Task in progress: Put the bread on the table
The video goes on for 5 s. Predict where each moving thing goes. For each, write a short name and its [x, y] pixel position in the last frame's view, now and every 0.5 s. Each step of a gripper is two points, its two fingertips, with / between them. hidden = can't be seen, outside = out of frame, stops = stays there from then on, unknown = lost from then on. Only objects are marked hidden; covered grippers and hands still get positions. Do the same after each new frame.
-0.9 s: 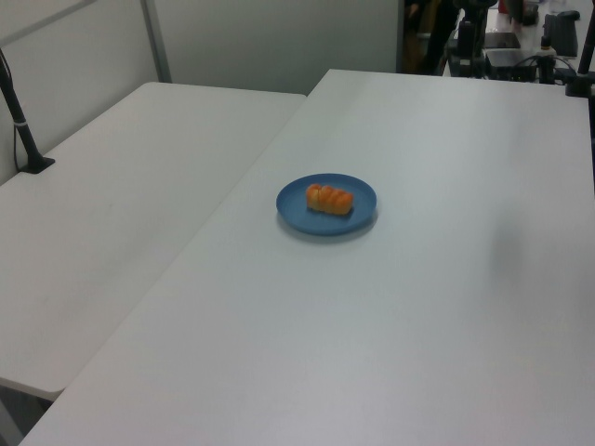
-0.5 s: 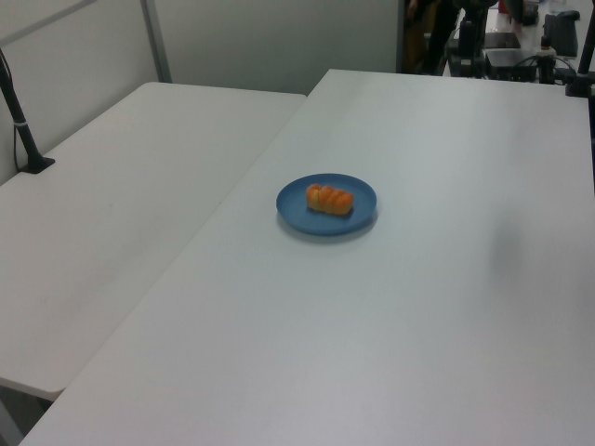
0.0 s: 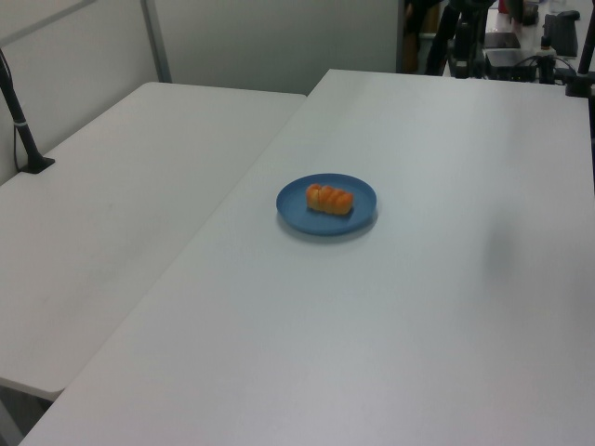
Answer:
orange bread roll: [329, 199] [329, 199] [329, 199] [329, 199] [329, 199] [329, 199] [329, 199] [324, 189] [329, 166] [345, 139] [366, 116]
gripper: [469, 59]/[461, 78] [430, 70]/[414, 86] [396, 98]/[376, 114] [366, 137]/[345, 153] [350, 160]/[330, 177] [341, 181]/[322, 199] [337, 191]/[321, 207] [328, 190]/[320, 197] [330, 164]/[323, 171] [344, 137]/[339, 145] [368, 113]/[364, 120]

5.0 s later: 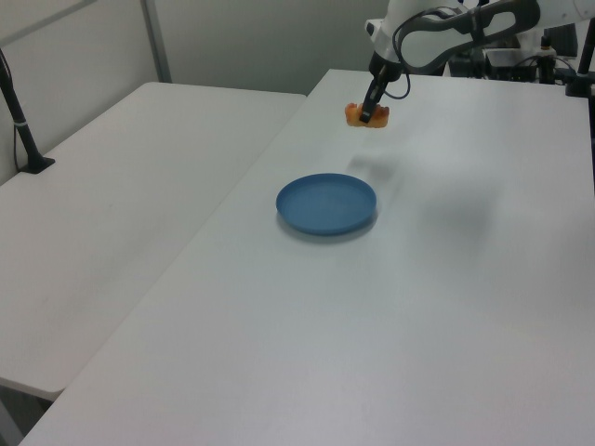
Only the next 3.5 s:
orange bread roll: [366, 115] [366, 126] [366, 134] stops
gripper: [367, 113]/[363, 121] [367, 119]/[362, 126] [371, 127]/[365, 137] [374, 116]/[362, 135] [373, 84]/[362, 103] [389, 77]/[375, 93] [435, 69]/[422, 84] [475, 61]/[464, 80]

